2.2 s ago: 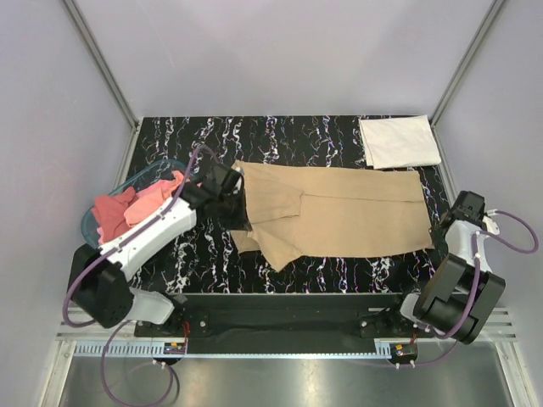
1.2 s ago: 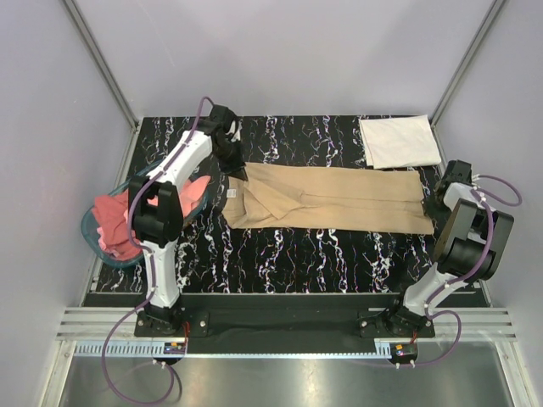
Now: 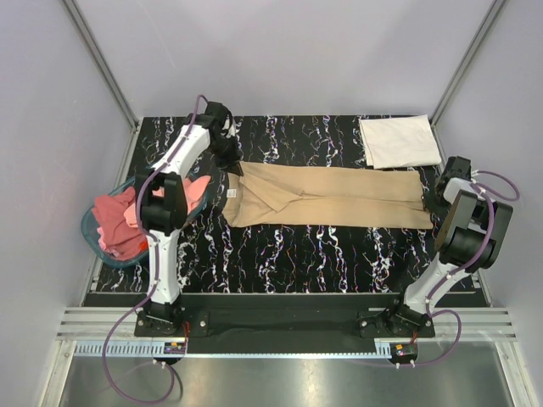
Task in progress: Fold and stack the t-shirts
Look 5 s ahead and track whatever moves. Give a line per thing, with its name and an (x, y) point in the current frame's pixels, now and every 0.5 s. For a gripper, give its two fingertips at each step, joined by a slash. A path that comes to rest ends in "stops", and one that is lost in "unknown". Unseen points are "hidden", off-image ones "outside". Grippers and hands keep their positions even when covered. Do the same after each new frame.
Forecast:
robot's left gripper: (242, 175)/(242, 175) (251, 162)/(251, 162) (256, 162)/(256, 162) (238, 169)/(242, 168) (248, 216)/(249, 216) (228, 219)/(230, 219) (228, 212)/(232, 212) (246, 161)/(253, 159) (248, 172)/(256, 169) (250, 175)/(258, 172) (255, 171)/(255, 171)
robot's right gripper: (426, 209)/(426, 209) (425, 205)/(425, 205) (424, 204)/(425, 206) (419, 188)/(423, 194) (351, 186)/(354, 188) (357, 205)/(359, 207) (358, 199)/(362, 203) (309, 192)/(317, 200) (287, 187)/(293, 196) (285, 190)/(291, 199) (281, 192)/(287, 201)

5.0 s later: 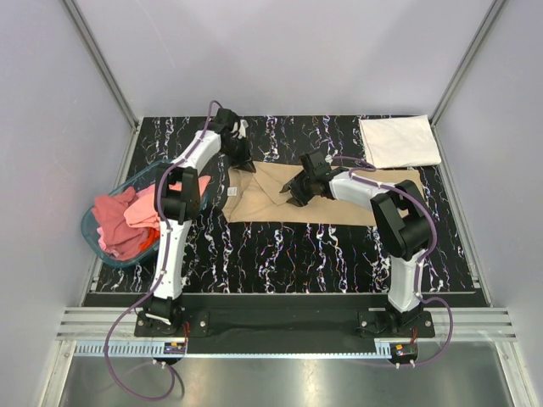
robot's left gripper: (255, 171)/(255, 171) (265, 156)/(265, 156) (270, 153)/(270, 153) (270, 156)/(270, 156) (276, 145)/(276, 145) (277, 152)/(277, 152) (277, 152)/(277, 152) (277, 152)/(277, 152) (277, 154)/(277, 154) (269, 159)/(269, 159) (257, 164)/(257, 164)
robot's right gripper: (281, 192)/(287, 201) (282, 191)/(288, 199) (283, 188)/(289, 196) (284, 185)/(290, 193) (283, 182)/(289, 190) (282, 180)/(288, 188) (281, 184)/(286, 192) (279, 185)/(284, 193) (282, 189)/(282, 190) (285, 189)/(285, 189) (293, 189)/(293, 189)

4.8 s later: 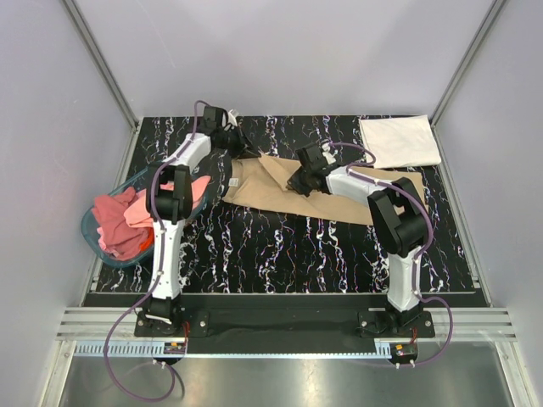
robot's left gripper: (261, 156)/(261, 156) (251, 180)/(251, 180) (248, 168)/(251, 167) (259, 161)/(261, 159) (255, 160)/(259, 157) (248, 193)/(248, 193) (234, 206)/(234, 206) (234, 188)/(234, 188) (250, 192)/(250, 192) (249, 165)/(250, 165) (265, 145)/(266, 144)
robot's right gripper: (289, 187)/(289, 187) (292, 191)/(292, 191) (294, 188)/(299, 190) (291, 186)/(293, 187) (294, 188)/(296, 189) (290, 184)/(291, 185) (291, 197)/(292, 197) (291, 195)/(292, 196) (302, 175)/(304, 176) (332, 154)/(334, 156) (343, 156)/(345, 158)

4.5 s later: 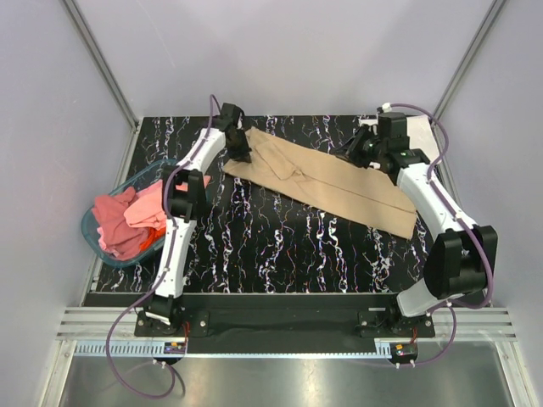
tan t-shirt: (324, 182) (324, 181) (323, 181) (323, 181) (318, 189) (303, 209) (304, 209) (307, 209) (324, 207) stops
robot's left gripper: (249, 162)/(250, 161) (269, 143)/(270, 142) (343, 178)/(344, 178) (339, 201)/(340, 201) (326, 214)/(327, 214) (287, 227)/(288, 227) (263, 163)/(264, 162) (270, 169)/(271, 168) (299, 160)/(302, 159) (288, 147)/(291, 144) (315, 208)/(316, 208)
robot's right gripper: (333, 153)/(336, 155) (345, 156)/(347, 158) (366, 151)/(369, 153) (368, 159)/(371, 161) (367, 164)/(370, 166) (362, 184)/(365, 186) stops

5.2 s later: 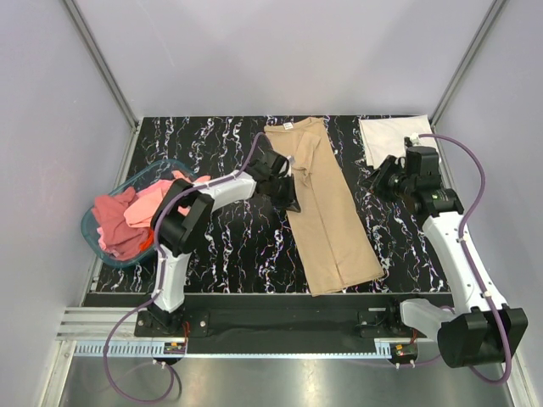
tan t-shirt: (324, 207) (322, 206) (305, 201) (300, 200) stops
robot's left gripper: (301, 210)/(301, 210) (291, 213)/(292, 213) (270, 204)/(271, 204) (270, 237)/(271, 237) (271, 267)/(272, 267) (271, 263)/(272, 263) (269, 276)/(270, 276) (256, 274)/(258, 274) (255, 263)/(258, 263) (246, 272)/(252, 272) (244, 275)/(252, 275)
robot's right gripper: (359, 183)/(363, 185) (357, 187)/(360, 189) (345, 208)/(348, 210) (327, 249)/(327, 249) (332, 262)/(332, 262) (330, 254)/(330, 254) (332, 248)/(332, 248) (322, 255)/(322, 255) (324, 271)/(324, 271) (326, 270)/(326, 270) (330, 276)/(330, 276)

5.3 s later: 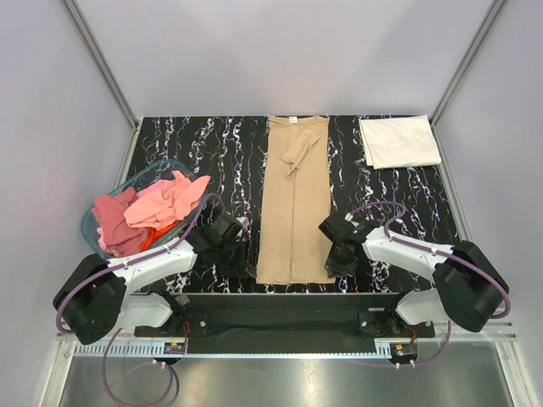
tan t-shirt: (296, 201) (296, 201) (296, 201) (296, 201) (296, 201) (296, 199) (296, 188) (297, 177) (297, 170) (297, 166) (296, 164)
robot's left gripper: (248, 275)/(256, 275) (250, 279)/(258, 279) (252, 280)/(260, 279) (253, 279)/(261, 279) (259, 279)/(259, 279) (264, 270)/(264, 270) (272, 233)/(272, 233) (275, 188)/(275, 188) (272, 168)/(272, 168) (269, 164)/(269, 164) (266, 159)/(268, 158)
robot's right gripper: (329, 276)/(329, 276) (329, 271)/(337, 275) (329, 275)/(336, 278) (329, 277)/(329, 277) (329, 277)/(330, 277) (330, 275)/(330, 275) (322, 245)/(323, 246) (320, 206)/(321, 207) (325, 179)/(325, 179) (326, 170)/(326, 170) (323, 165)/(324, 165)

